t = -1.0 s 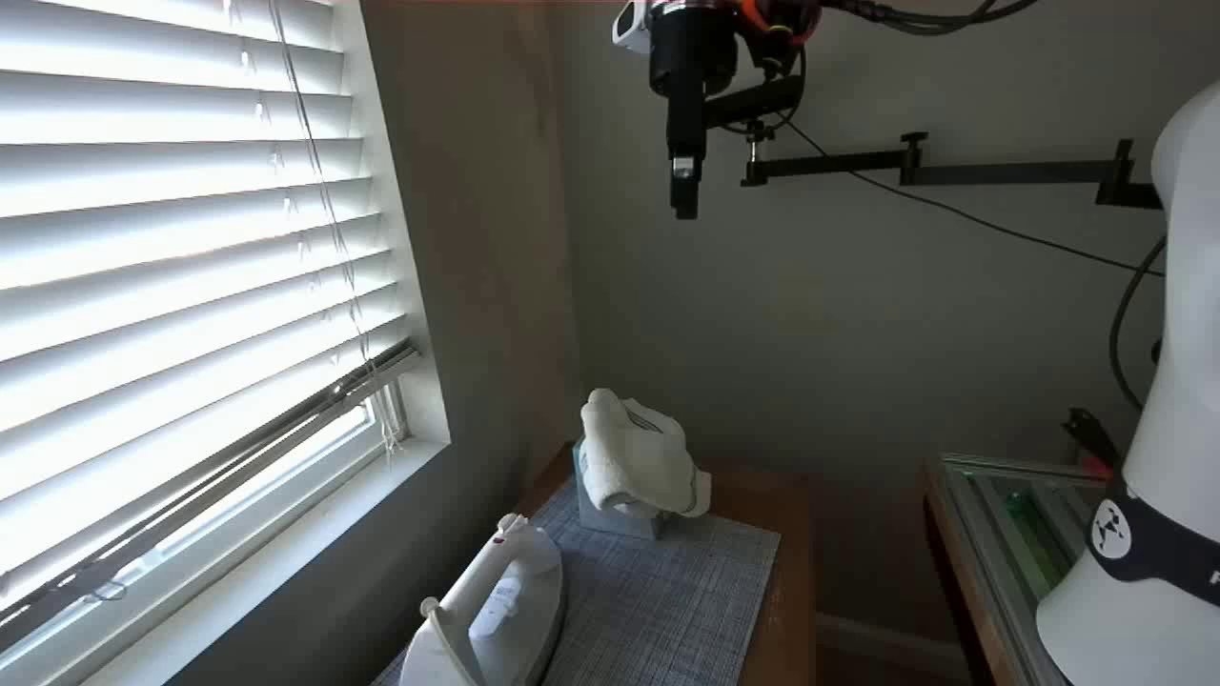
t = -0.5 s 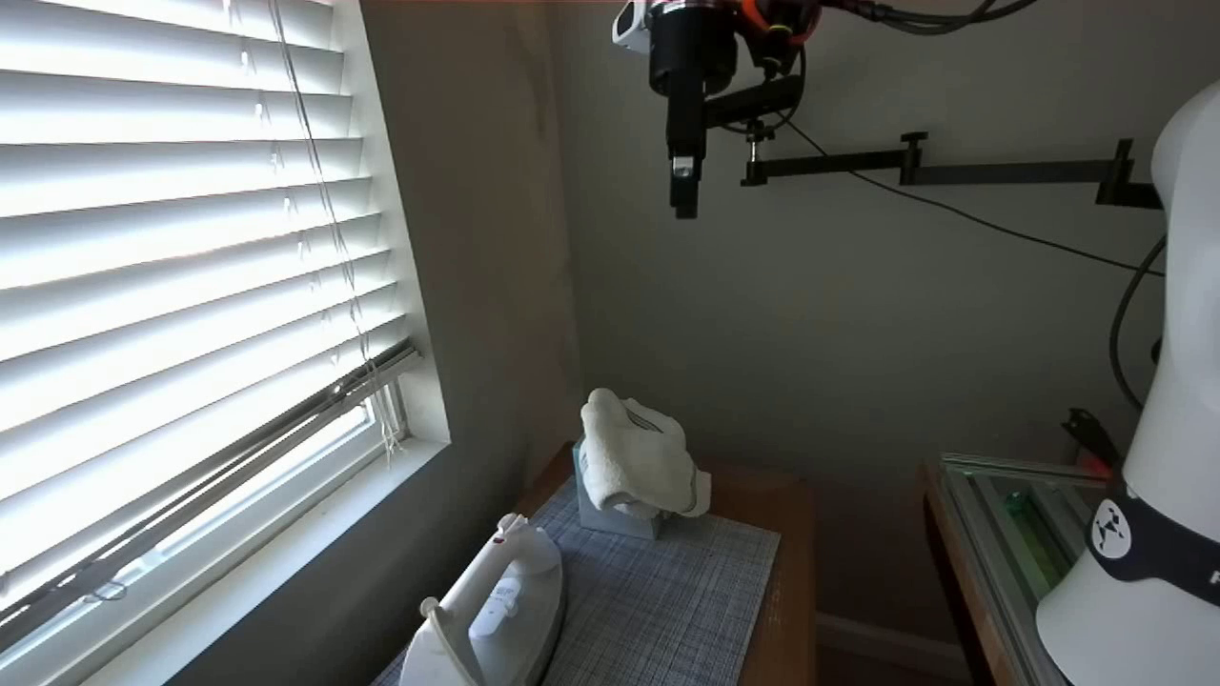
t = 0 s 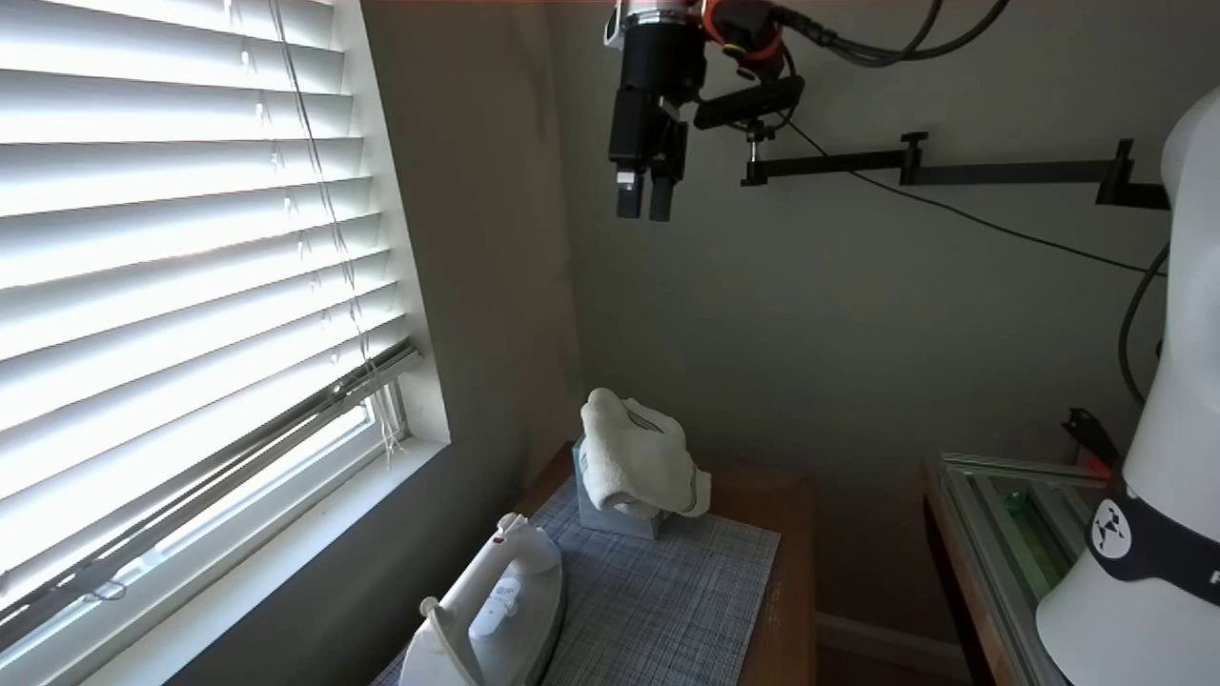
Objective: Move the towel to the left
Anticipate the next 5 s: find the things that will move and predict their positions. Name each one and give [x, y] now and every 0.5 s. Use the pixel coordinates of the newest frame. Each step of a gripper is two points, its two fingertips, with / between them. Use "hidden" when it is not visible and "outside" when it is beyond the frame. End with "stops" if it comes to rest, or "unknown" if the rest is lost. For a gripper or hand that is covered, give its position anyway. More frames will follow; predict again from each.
white towel with dark stripes: [640, 457] [640, 457] [640, 457] [640, 457] [639, 457] [635, 457] [630, 457] [627, 457] [623, 446] [617, 424] [642, 434]
gripper: [660, 221]/[631, 219] [659, 304]/[609, 319] [668, 320]/[614, 337] [682, 365]/[615, 381] [667, 424]/[598, 430] [625, 412]/[559, 410] [613, 432]/[562, 433] [590, 429]/[574, 430] [608, 419]/[601, 419] [615, 346]/[607, 347] [618, 346]/[609, 347]

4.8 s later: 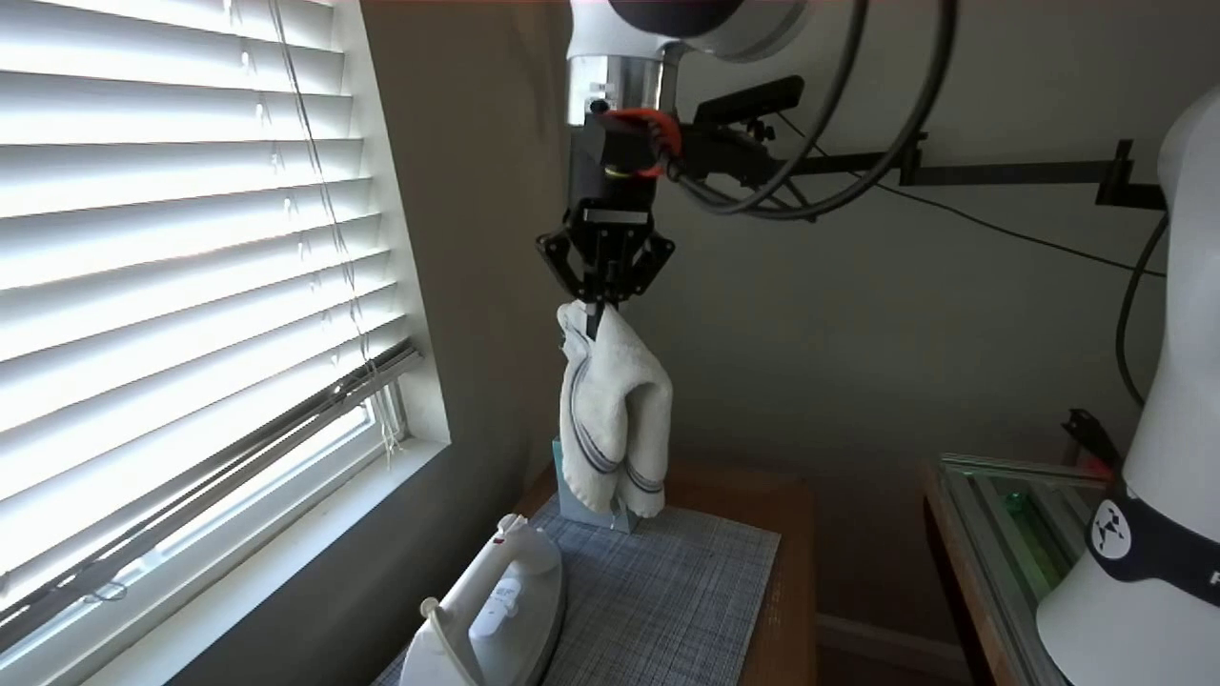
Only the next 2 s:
white towel with dark stripes: [614, 412] [679, 473] [680, 599] [676, 666] [620, 667]
gripper: [605, 334]/[597, 335] [646, 375]/[636, 378] [667, 493]/[656, 496] [676, 597]/[665, 600] [666, 605]/[610, 618]

